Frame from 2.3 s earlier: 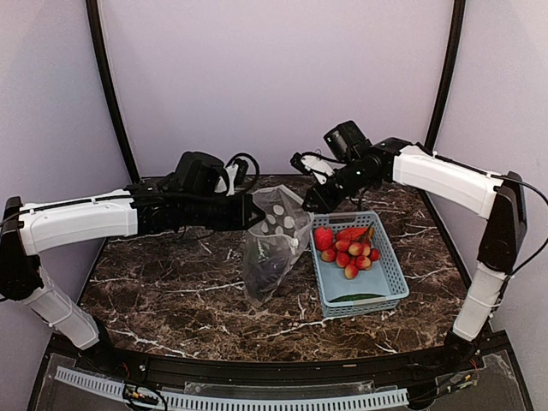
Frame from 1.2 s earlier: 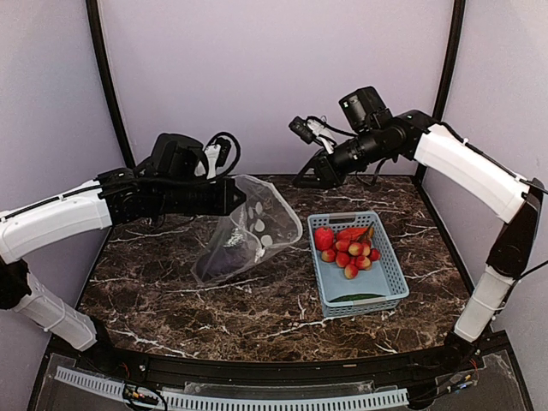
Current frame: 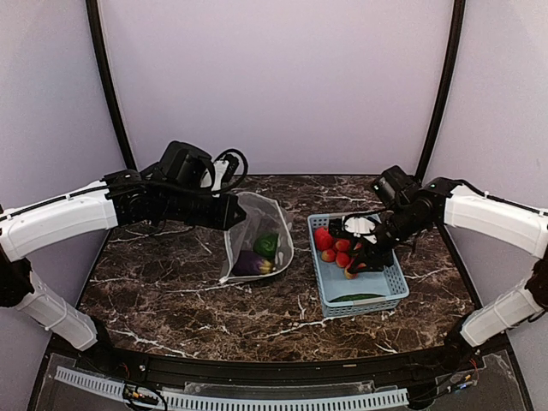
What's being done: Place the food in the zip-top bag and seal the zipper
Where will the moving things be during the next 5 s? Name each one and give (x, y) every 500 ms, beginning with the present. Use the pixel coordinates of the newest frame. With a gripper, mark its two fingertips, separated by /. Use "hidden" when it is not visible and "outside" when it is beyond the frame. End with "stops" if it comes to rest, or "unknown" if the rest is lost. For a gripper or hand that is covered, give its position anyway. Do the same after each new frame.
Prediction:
clear zip-top bag with white dots: (257, 240) (256, 241) (256, 240) (255, 240) (256, 240) (263, 240) (270, 241) (273, 240) (272, 239) (260, 224) (239, 215)
green cucumber: (357, 299) (357, 299) (358, 299) (358, 299) (357, 289) (346, 252) (318, 211) (283, 201) (271, 214) (268, 234) (248, 228)
green bell pepper: (267, 246) (267, 247) (266, 247) (265, 247) (266, 247) (268, 248) (269, 247) (272, 246) (273, 246) (260, 235) (244, 225)
purple eggplant: (253, 264) (252, 265) (251, 264) (250, 264) (251, 264) (255, 265) (260, 263) (262, 261) (262, 260) (249, 251) (227, 240)
robot's left gripper: (244, 216)/(244, 216) (242, 217)/(243, 217) (241, 216)/(241, 216) (241, 216)/(241, 216) (242, 216)/(242, 217) (250, 216)/(250, 216) (261, 214)/(261, 214) (262, 208)/(262, 207) (262, 205)/(262, 205) (254, 202)/(255, 202) (233, 198)/(233, 198)
robot's right gripper: (350, 271)/(350, 253) (350, 288)/(349, 273) (346, 305)/(342, 290) (346, 307)/(343, 293) (345, 291)/(343, 280) (335, 256)/(333, 245) (308, 190)/(305, 178) (275, 189)/(271, 177) (260, 196)/(256, 173) (286, 192)/(283, 164) (334, 203)/(338, 186)

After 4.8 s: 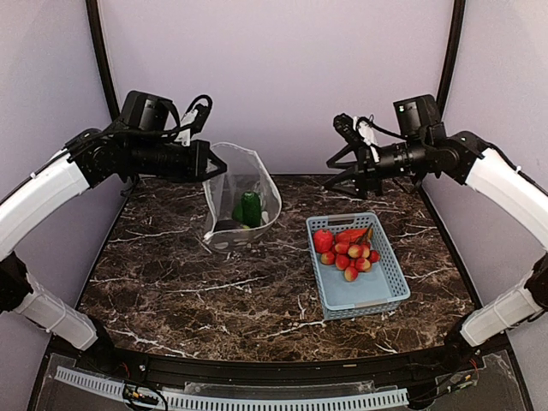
clear zip-top bag with white dots: (241, 199) (235, 248) (235, 248) (235, 249) (234, 249) (234, 249) (234, 249) (234, 249) (235, 249) (240, 248) (248, 242)
green cucumber: (251, 211) (242, 264) (242, 265) (242, 265) (241, 265) (241, 265) (241, 265) (241, 265) (241, 265) (247, 264) (257, 261)
bunch of red lychees: (351, 256) (351, 256) (351, 256) (351, 256) (351, 256) (350, 257) (349, 260) (352, 262) (358, 251) (341, 225) (304, 213)
green bell pepper: (245, 212) (241, 252) (241, 253) (241, 252) (240, 252) (240, 252) (240, 252) (240, 252) (240, 252) (244, 252) (251, 251)
purple eggplant: (230, 228) (221, 267) (222, 268) (221, 268) (220, 268) (220, 268) (220, 268) (220, 268) (221, 268) (226, 267) (233, 262)
robot's left gripper: (227, 171)/(227, 171) (237, 219)/(238, 219) (239, 221)/(239, 221) (237, 222)/(237, 222) (236, 220)/(237, 220) (235, 221)/(235, 221) (234, 221)/(235, 221) (235, 221)/(236, 221) (236, 221)/(236, 221) (242, 221)/(242, 221) (252, 212)/(252, 212)
robot's right gripper: (324, 187)/(327, 166) (354, 215)/(360, 205) (367, 230)/(378, 226) (365, 236)/(378, 234) (362, 233)/(375, 232) (354, 226)/(367, 226) (349, 228)/(356, 227) (346, 228)/(350, 228) (345, 223)/(346, 223) (347, 167)/(348, 167) (305, 158)/(305, 157)

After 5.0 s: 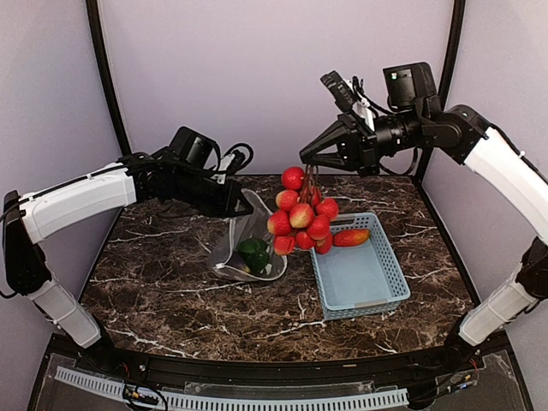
clear zip-top bag with white dots: (248, 241) (254, 243) (261, 246) (263, 246) (267, 246) (266, 248) (264, 249) (258, 250) stops
green cucumber: (258, 260) hidden (272, 271) (266, 268) (259, 261) hidden hidden (277, 253) stops
bunch of red lychees: (301, 212) (263, 234) (248, 243) (256, 241) (271, 234) (272, 240) (265, 251) (256, 259) (255, 259) stops
purple eggplant: (234, 262) (241, 267) (249, 272) hidden (242, 274) (242, 276) (242, 277) hidden hidden hidden hidden
robot's right gripper: (302, 158)/(301, 157) (251, 190)/(251, 189) (232, 195)/(231, 193) (254, 196)/(253, 195) (260, 187)/(260, 186) (256, 206)/(256, 205) (251, 216)/(250, 209) (282, 234)/(273, 214) (303, 303)/(294, 285) (300, 294)/(293, 276) (291, 289)/(291, 288)

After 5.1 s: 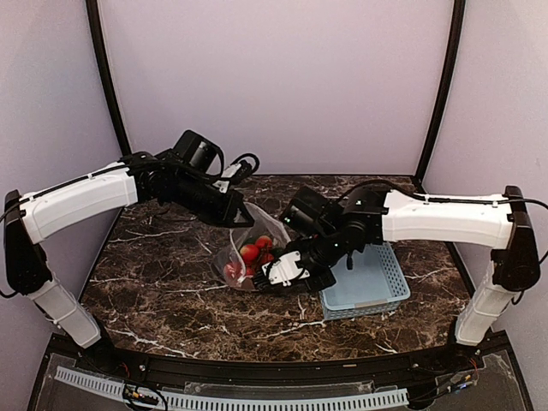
clear zip-top bag with white dots: (253, 251) (258, 266) (255, 271) (257, 269) stops
green cucumber: (276, 255) hidden hidden (277, 270) stops
bunch of red lychees: (252, 262) (254, 276) (251, 282) (251, 279) stops
round red apple: hidden (323, 241) (323, 241) (323, 241) (323, 241) (323, 241) (323, 241) (323, 241) (333, 245) (343, 250) (346, 251)
robot's left gripper: (252, 223)/(252, 223) (247, 205)/(248, 205) (256, 236)/(256, 236) stops
robot's right gripper: (289, 285)/(289, 285) (270, 262)/(270, 262) (266, 271)/(265, 267) (284, 238)/(277, 211) (338, 214)/(339, 196) (333, 232)/(337, 219) (324, 234)/(329, 221) (320, 242)/(325, 229) (316, 244)/(321, 230) (325, 262)/(330, 243) (333, 253)/(338, 232)

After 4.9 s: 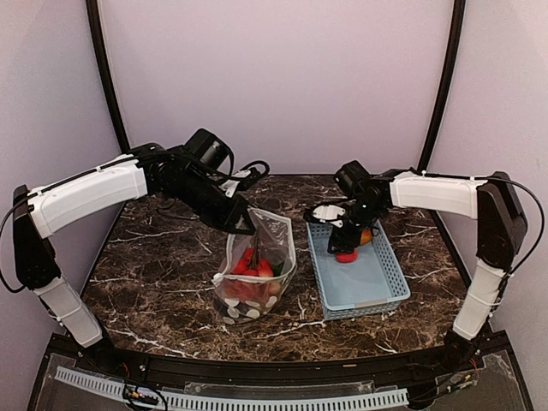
round red apple: (346, 251) (347, 253) (346, 244) (321, 201) (285, 224) (273, 261) (280, 268) stops
robot's right gripper: (331, 252)/(336, 231) (341, 263)/(347, 243) (344, 258)/(349, 241) (322, 203)/(323, 183) (281, 234)/(275, 212) (273, 270)/(266, 240) (298, 236)/(295, 204) (341, 240)/(343, 217) (360, 259)/(361, 240) (360, 258)/(361, 238) (358, 249)/(359, 229)

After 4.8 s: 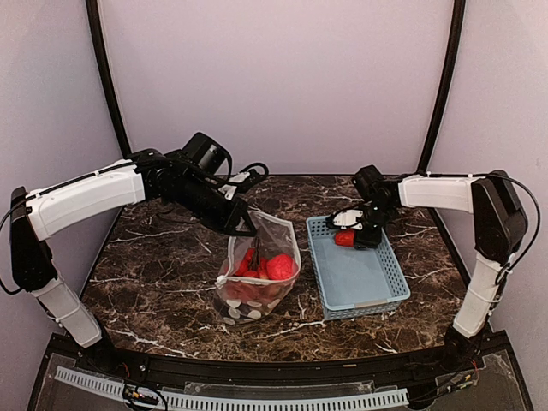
red-orange mango: (353, 238) (351, 242) (348, 233) (328, 208) (286, 226) (255, 241) (257, 270) (259, 287) (258, 290) (256, 286) (254, 281)
robot's left gripper: (255, 234)/(255, 234) (255, 235)/(255, 235) (256, 234)/(257, 234) (258, 235)/(259, 235) (258, 236)/(258, 236) (258, 236)/(258, 236) (258, 235)/(258, 235) (258, 235)/(258, 235) (258, 235)/(258, 235) (256, 230)/(259, 231) (172, 185)/(184, 198)
robot's right gripper: (358, 247)/(359, 228) (357, 250)/(358, 232) (358, 243)/(359, 230) (338, 215)/(339, 200) (292, 230)/(288, 213) (268, 253)/(263, 238) (259, 266)/(250, 245) (281, 263)/(267, 238) (292, 305)/(280, 281) (280, 279)/(279, 278) (275, 271)/(275, 270)

